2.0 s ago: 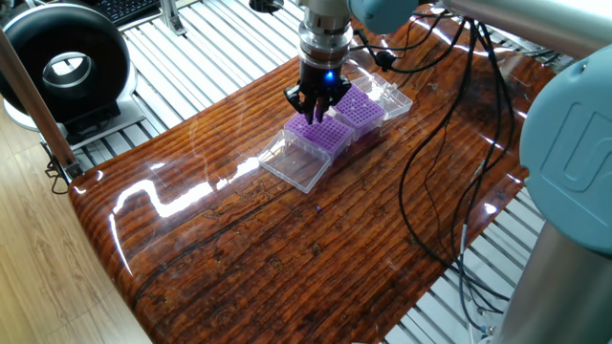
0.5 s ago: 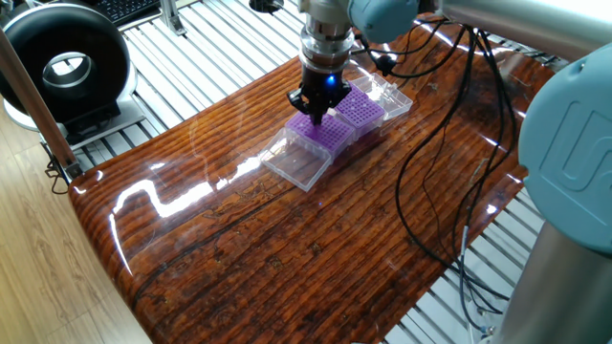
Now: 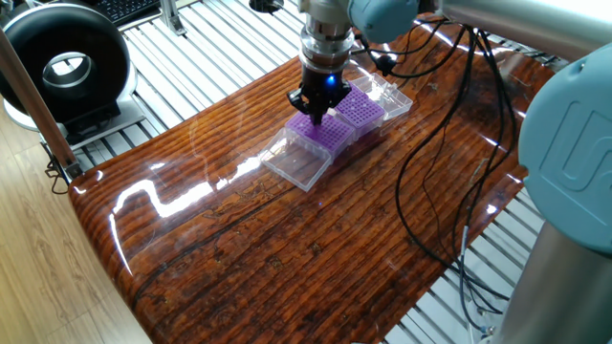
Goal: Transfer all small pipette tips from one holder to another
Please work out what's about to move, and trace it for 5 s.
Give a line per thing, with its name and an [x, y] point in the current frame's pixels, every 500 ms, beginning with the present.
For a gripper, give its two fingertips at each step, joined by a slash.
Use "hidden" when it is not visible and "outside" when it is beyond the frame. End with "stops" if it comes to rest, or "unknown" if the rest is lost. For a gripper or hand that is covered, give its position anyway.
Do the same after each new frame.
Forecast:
small clear pipette tip: [317, 128] [317, 128] [326, 117] [331, 111] [332, 110] [332, 110] [344, 92] [341, 94] [341, 95] stops
gripper: [316, 122]/[317, 121] [317, 119]/[318, 119] [321, 115]/[321, 115] [327, 110]/[328, 110] [330, 105]/[331, 105] [335, 99]/[336, 99] [344, 89]/[344, 89] [342, 86]/[343, 86] [340, 88]/[341, 88] stops

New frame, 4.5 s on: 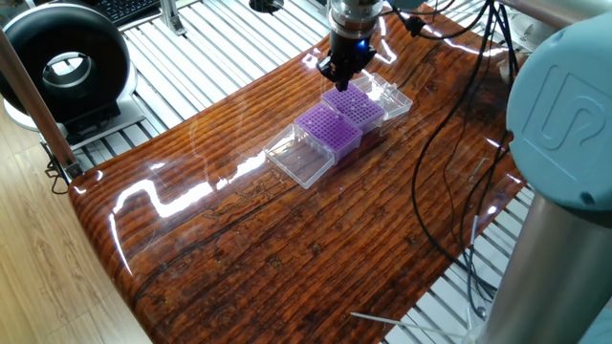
gripper: [340, 89]/[340, 89] [339, 90]/[339, 90] [337, 90]/[338, 90] [335, 98]/[342, 95] [338, 99]/[345, 96] [338, 101]/[345, 98] [329, 104]/[338, 100] [319, 106]/[328, 103] [315, 106]/[323, 102] stops

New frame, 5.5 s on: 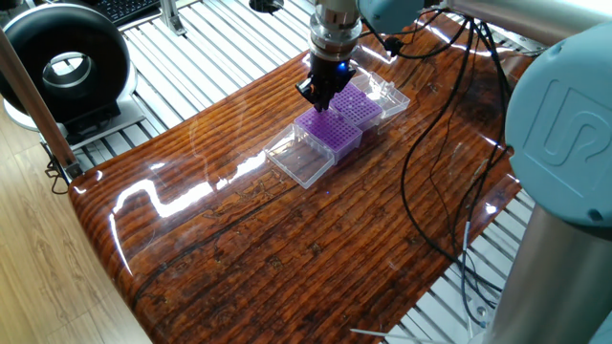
small clear pipette tip: [322, 114] [322, 114] [323, 113] [324, 108] [324, 108] [333, 98] [339, 93] stops
gripper: [318, 112]/[324, 109] [323, 111]/[325, 110] [323, 108]/[324, 108] [323, 103]/[324, 103] [324, 98]/[325, 98] [331, 93]/[332, 93] [338, 87]/[338, 86] [341, 85]/[341, 85] [341, 87]/[342, 87] stops

